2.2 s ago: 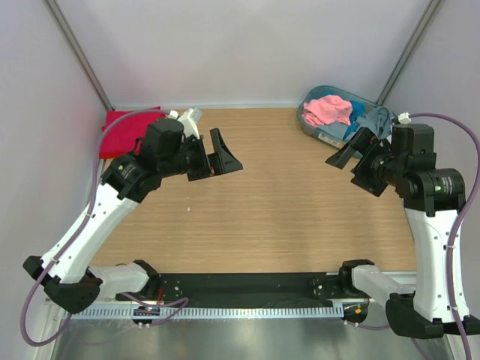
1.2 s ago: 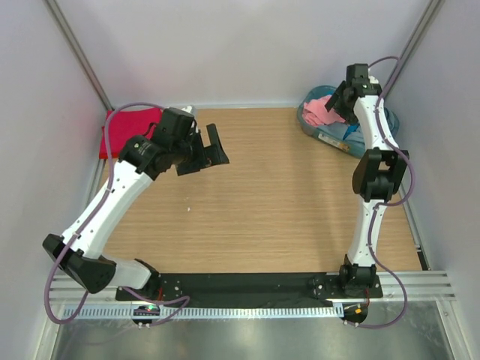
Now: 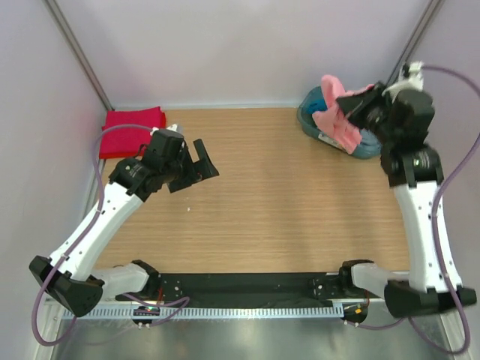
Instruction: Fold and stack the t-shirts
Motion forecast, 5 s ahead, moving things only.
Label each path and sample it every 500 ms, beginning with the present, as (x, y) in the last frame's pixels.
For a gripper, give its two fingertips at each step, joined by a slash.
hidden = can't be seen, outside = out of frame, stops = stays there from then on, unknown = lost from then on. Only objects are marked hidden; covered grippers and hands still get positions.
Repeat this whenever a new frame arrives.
pink t-shirt: (339, 116) (308, 187) (305, 192) (305, 192) (305, 192) (305, 192) (290, 187) (262, 178) (262, 178) (262, 178) (258, 178)
robot's left gripper: (192, 182)/(217, 172) (198, 200)/(221, 191) (245, 216)/(267, 212) (268, 224)/(269, 224) (221, 169)/(232, 165) (262, 229)/(279, 227) (249, 211)/(249, 211) (218, 161)/(233, 159) (238, 199)/(252, 199) stops
robot's right gripper: (338, 101)/(338, 101) (283, 216)/(294, 220) (333, 191)/(343, 197) (328, 188)/(338, 194) (333, 185)/(344, 193) (330, 185)/(341, 194) (329, 189)/(340, 197) (331, 193)/(341, 200) (326, 198)/(333, 206) (331, 198)/(331, 198) (303, 211)/(303, 211)

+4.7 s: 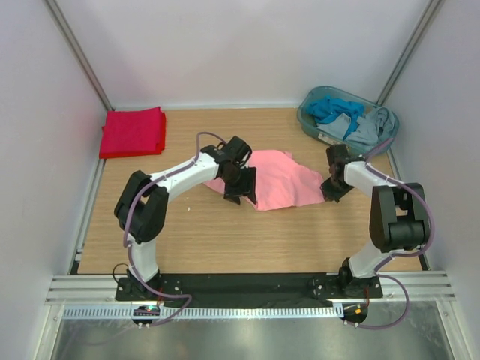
pink t-shirt: (262, 178) (254, 178) (242, 184) (245, 185) (247, 185) (247, 185) (243, 184) (241, 185) (247, 168) (255, 177) (253, 196)
robot's left gripper: (241, 203)/(256, 202) (239, 204)/(254, 200) (208, 208)/(221, 201) (240, 229)/(251, 224) (258, 236)/(268, 236) (266, 237)/(269, 237) (245, 221)/(245, 221) (226, 222)/(226, 222) (180, 145)/(181, 145) (158, 169)/(158, 169) (166, 191)/(167, 191)
robot's right gripper: (327, 200)/(327, 200) (291, 212)/(291, 212) (244, 219)/(248, 221) (289, 177)/(298, 186) (310, 171)/(317, 180) (310, 173)/(317, 181) (293, 182)/(302, 190) (281, 189)/(289, 194) (323, 145)/(323, 145) (352, 155)/(352, 155) (317, 141)/(317, 141)

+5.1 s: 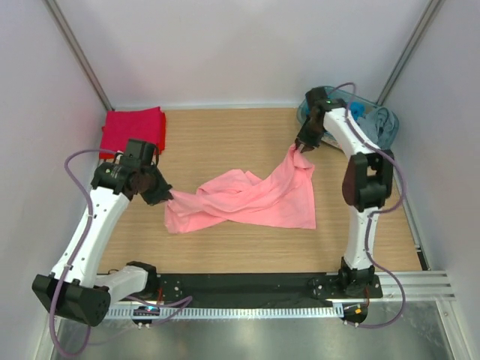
pink t-shirt: (251, 200) (251, 200) (251, 200) (251, 200) (253, 185) (264, 172) (282, 193) (275, 207) stops
robot's left gripper: (171, 197)/(171, 196) (175, 203)/(175, 203) (180, 201)/(180, 201) (181, 200)/(181, 200) (181, 188)/(181, 188) (168, 150)/(168, 150) (178, 182)/(178, 182) (176, 218)/(181, 215) (178, 224)/(186, 218) (187, 234)/(195, 227) (198, 206)/(198, 205)
robot's right gripper: (297, 149)/(302, 151) (318, 191)/(328, 200) (313, 226)/(321, 236) (310, 226)/(317, 236) (325, 215)/(325, 215) (390, 133)/(390, 133) (381, 162)/(381, 162) (363, 183)/(363, 183) (353, 183)/(353, 183) (350, 181)/(350, 181) (350, 178)/(350, 178)

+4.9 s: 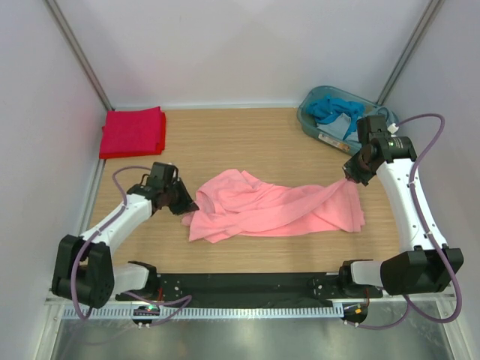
pink t-shirt: (274, 207) (277, 201) (277, 200) (277, 200) (277, 200) (277, 200) (277, 200) (277, 201) (277, 201) (272, 178) (253, 150)
robot's left gripper: (197, 208)/(197, 207) (200, 159)/(200, 159) (194, 163)/(201, 159) (194, 194)/(200, 189) (195, 190)/(201, 185) (192, 195)/(199, 189) (193, 197)/(199, 192) (195, 188)/(198, 186) (197, 185)/(197, 185) (176, 130)/(176, 130) (153, 70)/(153, 70)
robot's right gripper: (350, 178)/(350, 178) (354, 170)/(354, 170) (351, 181)/(351, 181) (348, 179)/(348, 179) (348, 179)/(348, 179) (347, 179)/(347, 179) (347, 181)/(347, 181) (347, 185)/(347, 185) (348, 188)/(348, 188) (357, 130)/(357, 130) (374, 81)/(374, 81)

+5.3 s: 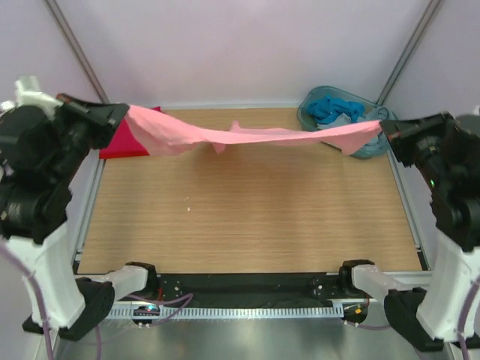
pink t-shirt: (241, 135) (234, 219) (238, 148) (240, 148) (245, 191) (247, 203) (247, 201) (247, 200) (248, 198) (248, 192) (247, 196)
robot's left gripper: (124, 104)/(124, 104) (92, 135)/(92, 135) (142, 55)/(142, 55) (120, 132)/(120, 132) (155, 230)/(155, 230) (162, 229)/(162, 229) (166, 202)/(166, 202) (172, 187)/(173, 187) (182, 176)/(182, 176) (167, 165)/(167, 165) (156, 218)/(156, 218)
robot's right gripper: (384, 121)/(384, 121) (382, 153)/(382, 153) (341, 54)/(341, 54) (352, 134)/(352, 134) (339, 226)/(339, 226) (346, 236)/(346, 236) (343, 221)/(343, 221) (341, 219)/(341, 219) (343, 218)/(343, 218) (344, 197)/(344, 197) (349, 235)/(349, 235)

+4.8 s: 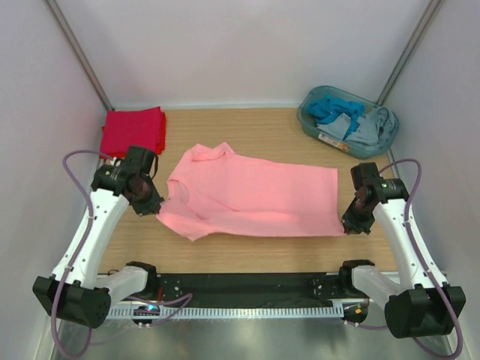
robot's left gripper: (156, 211)/(156, 211) (153, 210)/(153, 210) (160, 214)/(160, 214) (178, 188)/(178, 188) (174, 182)/(184, 179) (159, 218)/(167, 213) (165, 221)/(172, 217) (158, 221)/(166, 216) (165, 217)/(172, 212) (163, 221)/(169, 216) (158, 222)/(165, 217)
robot's right gripper: (348, 232)/(348, 232) (350, 233)/(350, 233) (348, 238)/(348, 238) (339, 221)/(339, 221) (339, 217)/(346, 220) (286, 198)/(294, 199) (260, 203)/(266, 203) (269, 209)/(275, 209) (233, 197)/(240, 195) (204, 214)/(209, 209) (200, 219)/(203, 216)

